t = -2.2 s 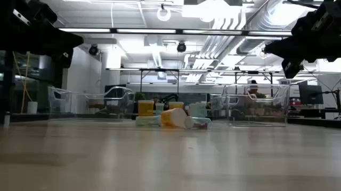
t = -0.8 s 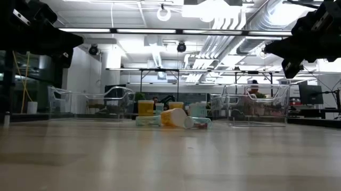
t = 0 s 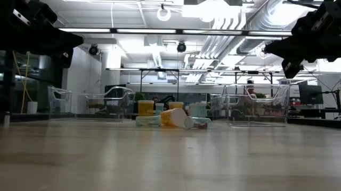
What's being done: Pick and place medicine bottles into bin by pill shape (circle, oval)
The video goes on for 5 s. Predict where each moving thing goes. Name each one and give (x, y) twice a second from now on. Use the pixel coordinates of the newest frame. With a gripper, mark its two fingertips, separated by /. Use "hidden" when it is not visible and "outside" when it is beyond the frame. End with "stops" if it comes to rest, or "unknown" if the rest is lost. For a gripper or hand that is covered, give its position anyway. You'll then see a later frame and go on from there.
robot's left gripper: (82, 41)/(82, 41) (82, 41)/(82, 41) (82, 41)/(82, 41) (82, 41)/(82, 41) (82, 41)/(82, 41) (89, 26)/(89, 25) outside outside outside stops
robot's right gripper: (264, 51)/(264, 51) (264, 51)/(264, 51) (264, 51)/(264, 51) (262, 45)/(262, 45) outside outside outside (191, 7)/(192, 18) (190, 77)/(185, 82) (197, 121)/(187, 116) (193, 120)/(183, 115)

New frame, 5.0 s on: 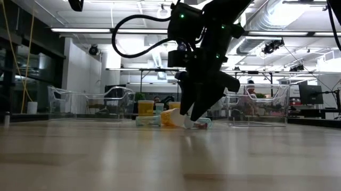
teal pill bottle with white cap: (198, 123) (198, 123) (200, 123) (200, 123) (199, 120) (205, 66) (209, 24) (213, 19) (225, 49) (239, 94) (246, 108)
robot's right gripper: (193, 120)/(183, 115) (194, 129)/(187, 125) (195, 129)/(187, 124) (199, 129)/(189, 125) (194, 127)/(188, 124) (191, 55)/(190, 57) outside/(204, 6) outside/(203, 4) (229, 61)/(235, 62) (239, 102)/(245, 101) (243, 108)/(249, 107)

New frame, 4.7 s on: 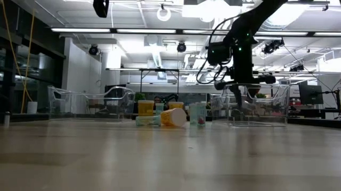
teal pill bottle with white cap: (245, 106) (246, 110) (247, 114) (249, 119) stops
robot's left gripper: outside outside outside outside outside outside outside (135, 4)/outside (147, 56)/(153, 54) (149, 91)/(156, 89) (145, 105)/(150, 106)
robot's right gripper: (242, 107)/(248, 106) (241, 108)/(247, 108) (240, 109)/(249, 108) (233, 92)/(243, 91) (211, 27)/(216, 36) outside/(213, 1) outside/(213, 1) outside/(213, 2) outside/(213, 2) outside/(213, 3) outside/(213, 7)

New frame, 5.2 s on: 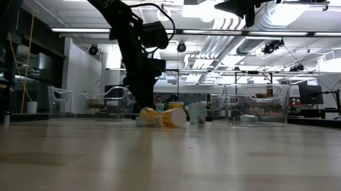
amber pill bottle with white cap: (150, 115) (150, 116) (150, 116) (151, 116) (151, 116) (153, 116) (156, 116) (157, 74) (159, 32) (164, 3) (166, 0)
robot's left gripper: (145, 106)/(151, 107) (147, 101)/(149, 101) (154, 99)/(138, 106) (157, 110)/(139, 117) (157, 113)/(140, 119) (156, 116)/(144, 121) (156, 115)/(145, 120) (161, 80)/(154, 85) (158, 25)/(157, 18) (164, 4)/outside outside
robot's right gripper: outside/(213, 7) outside/(213, 7) outside/(213, 8) outside/(213, 8) outside/(213, 8) outside/(213, 8) outside/(213, 7) outside/(213, 7) outside/(213, 7) outside/(199, 11) outside/(190, 9)

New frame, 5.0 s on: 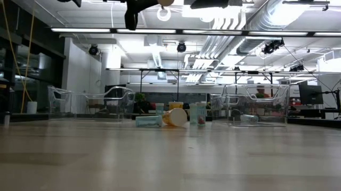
amber pill bottle with white cap: (166, 0) (166, 0) hidden hidden hidden hidden hidden hidden hidden hidden (243, 84)
robot's left gripper: outside outside outside outside outside outside outside outside outside outside (137, 3)/outside
robot's right gripper: outside/(190, 9) outside outside outside outside outside outside outside outside (220, 19)/(227, 26) (240, 78)/(249, 81)

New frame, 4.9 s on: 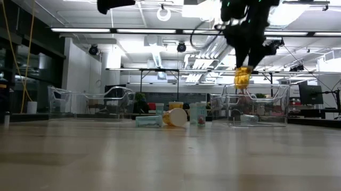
amber pill bottle with white cap: (242, 77) (240, 100) (234, 108) (229, 111) stops
robot's left gripper: (136, 2)/outside (137, 3)/outside (137, 4)/outside (137, 4)/outside (137, 4)/outside (137, 4)/outside (137, 4)/outside (137, 4)/outside (143, 7)/outside (159, 63)/(159, 62) (161, 99)/(158, 100)
robot's right gripper: (240, 70)/(248, 74) (231, 93)/(239, 93) (229, 103)/(237, 104) (223, 103)/(232, 104) (222, 103)/(233, 104) (223, 99)/(234, 101) (206, 52)/(213, 60) outside stops

